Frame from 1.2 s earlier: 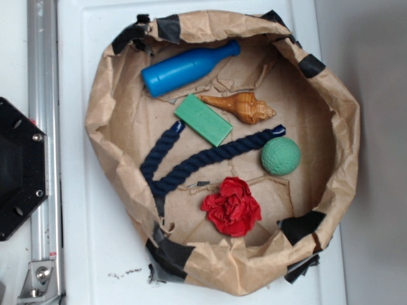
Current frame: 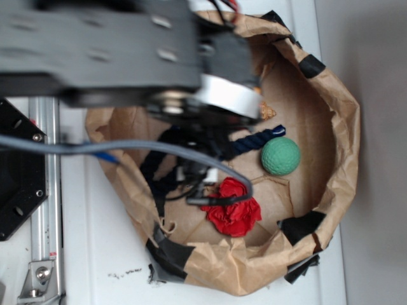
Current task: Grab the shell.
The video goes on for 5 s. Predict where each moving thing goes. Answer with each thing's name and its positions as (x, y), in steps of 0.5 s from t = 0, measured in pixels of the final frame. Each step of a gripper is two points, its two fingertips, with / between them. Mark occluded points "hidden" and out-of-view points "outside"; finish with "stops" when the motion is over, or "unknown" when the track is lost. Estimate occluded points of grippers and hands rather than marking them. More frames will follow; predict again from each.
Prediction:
orange-brown conch shell: (242, 107) (242, 107) (242, 107) (242, 107) (242, 108) (242, 110) (243, 110) (243, 110) (244, 110) (245, 109) (234, 113)
green rectangular block: hidden (203, 120) (203, 120) (203, 120) (203, 120) (203, 120) (203, 120) (203, 121) (201, 122) (197, 123) (184, 133)
black robot gripper: (197, 141)/(207, 97) (255, 136)/(267, 93) (256, 133)/(269, 88) (238, 130)/(252, 84) (225, 126)/(238, 80) (224, 124)/(237, 79) (231, 124)/(242, 80) (239, 124)/(249, 80) (246, 123)/(255, 83) (251, 122)/(257, 91) (243, 126)/(245, 98)

